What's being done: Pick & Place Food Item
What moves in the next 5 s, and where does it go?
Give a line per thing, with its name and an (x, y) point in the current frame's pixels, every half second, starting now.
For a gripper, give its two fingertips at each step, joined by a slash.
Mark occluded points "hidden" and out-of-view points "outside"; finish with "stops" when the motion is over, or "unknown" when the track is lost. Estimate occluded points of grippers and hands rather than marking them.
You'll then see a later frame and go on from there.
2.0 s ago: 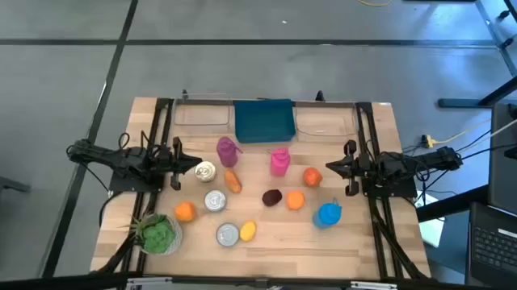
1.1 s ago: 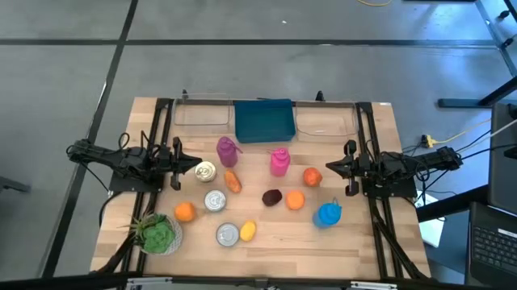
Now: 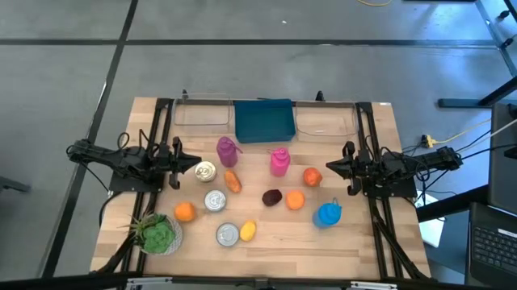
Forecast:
robot's left gripper: (204, 160)/(204, 160) (203, 155)/(203, 157) (204, 151)/(205, 159) (204, 147)/(205, 156) (215, 143)/(217, 153) (227, 151)/(229, 163) (228, 150)/(231, 161) (219, 145)/(221, 156) stops
robot's right gripper: (327, 166)/(327, 165) (327, 158)/(327, 157) (332, 155)/(332, 152) (336, 161)/(336, 145) (309, 158)/(312, 138) (287, 166)/(288, 147) (283, 159)/(285, 141) (285, 160)/(286, 143) (278, 161)/(281, 146) (277, 158)/(280, 143) (278, 155)/(279, 145)

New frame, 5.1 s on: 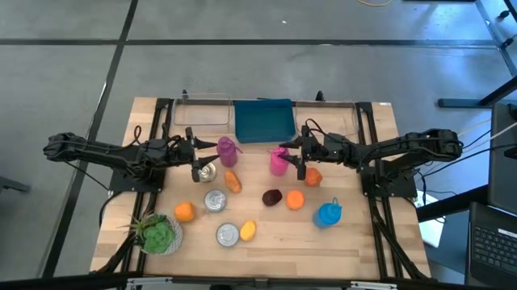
pink bottle: (279, 162) (279, 161) (279, 159) (279, 153) (284, 145) (305, 127) (323, 114) (322, 116) (320, 117) (317, 119) (312, 121)
robot's right gripper: (278, 155)/(279, 146) (279, 152)/(279, 149) (278, 153)/(279, 150) (277, 151)/(277, 148) (279, 137)/(280, 134) (308, 119)/(309, 115) (321, 105)/(323, 102) (323, 100)/(325, 98) (322, 106)/(324, 103) (320, 105)/(322, 103) (311, 108)/(313, 106)

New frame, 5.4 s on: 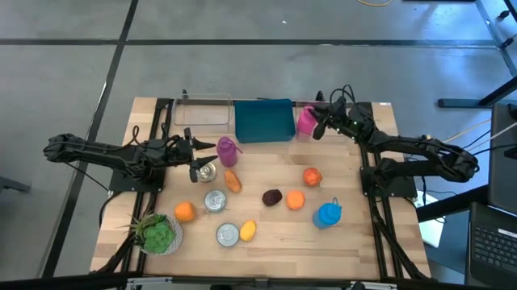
robot's left gripper: (217, 146)/(219, 156) (217, 146)/(219, 156) (217, 146)/(219, 156) (217, 146)/(219, 156) (217, 146)/(219, 156) (217, 146)/(219, 156) (217, 144)/(219, 154) (218, 142)/(219, 153) (238, 147)/(239, 159) (247, 149)/(248, 160) (249, 151)/(250, 162)
robot's right gripper: (308, 109)/(310, 107) (308, 111)/(310, 108) (305, 114)/(310, 108) (304, 116)/(310, 108) (303, 110)/(310, 101) (310, 97)/(318, 88) (315, 125)/(317, 112) (313, 147)/(313, 135) (316, 160)/(315, 147) (315, 165)/(314, 153) (317, 166)/(316, 153)

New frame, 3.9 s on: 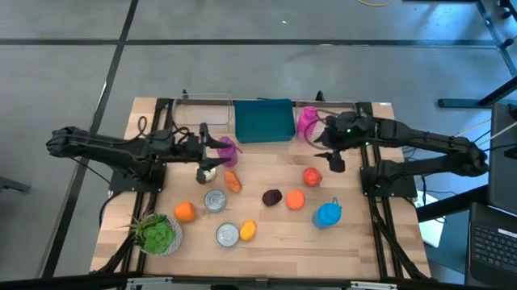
red apple: (312, 176) (312, 176) (312, 176) (312, 176) (312, 176) (312, 176) (312, 176) (311, 176) (309, 175) (305, 170) (293, 156)
robot's left gripper: (234, 147)/(234, 158) (246, 148)/(247, 159) (249, 151)/(250, 162) (249, 151)/(250, 162) (249, 146)/(250, 157) (249, 145)/(250, 156) (249, 144)/(250, 155) (249, 143)/(251, 153) stops
robot's right gripper: (315, 156)/(314, 144) (315, 165)/(314, 153) (316, 164)/(315, 152) (319, 173)/(316, 154) (313, 168)/(313, 151) (315, 178)/(313, 161) (315, 184)/(313, 167) (313, 184)/(311, 167) (312, 183)/(311, 170) (308, 180)/(307, 167) (294, 164)/(292, 149)

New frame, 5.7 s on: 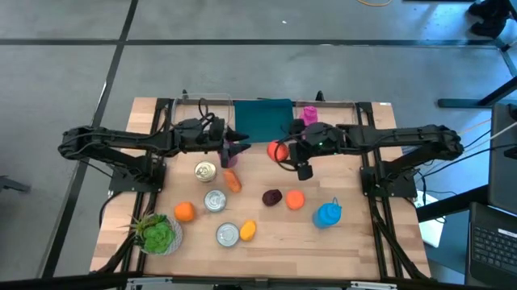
red apple: (278, 151) (274, 150) (271, 149) (267, 148) (267, 148) (265, 144) (264, 141) (264, 139) (264, 143) stops
robot's left gripper: (249, 137)/(251, 145) (250, 133)/(251, 142) (261, 138)/(260, 146) (263, 145)/(259, 154) (264, 151)/(259, 161) (265, 149)/(263, 159) (265, 147)/(265, 156) (265, 147)/(265, 156) (267, 151)/(266, 160) (267, 151)/(267, 158) (265, 145)/(264, 153)
robot's right gripper: (279, 161)/(277, 145) (275, 161)/(272, 144) (271, 157)/(269, 140) (269, 155)/(267, 138) (267, 153)/(267, 135) (266, 149)/(266, 132) (265, 148)/(265, 130) (266, 146)/(266, 129) (265, 148)/(264, 131) (265, 149)/(264, 130) (268, 150)/(269, 128)

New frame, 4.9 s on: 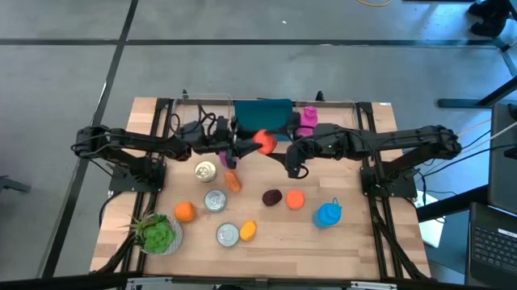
red apple: (264, 143) (262, 147) (246, 134) (229, 125) (216, 122) (214, 115) (225, 107) (244, 101) (249, 101) (247, 103) (248, 107)
robot's left gripper: (266, 147)/(265, 155) (261, 141)/(261, 150) (243, 124)/(245, 134) (223, 119)/(226, 129) (211, 116)/(215, 124) (206, 110)/(211, 117) (221, 99)/(227, 106) (245, 94)/(250, 101) (245, 89)/(251, 96) (244, 96)/(249, 103) (250, 105)/(254, 112)
robot's right gripper: (267, 150)/(267, 129) (280, 146)/(282, 123) (287, 149)/(289, 126) (292, 148)/(295, 127) (297, 152)/(300, 133) (295, 154)/(297, 133) (295, 149)/(298, 128) (294, 148)/(298, 128) (296, 146)/(300, 128) (297, 143)/(302, 125) (299, 143)/(303, 124)

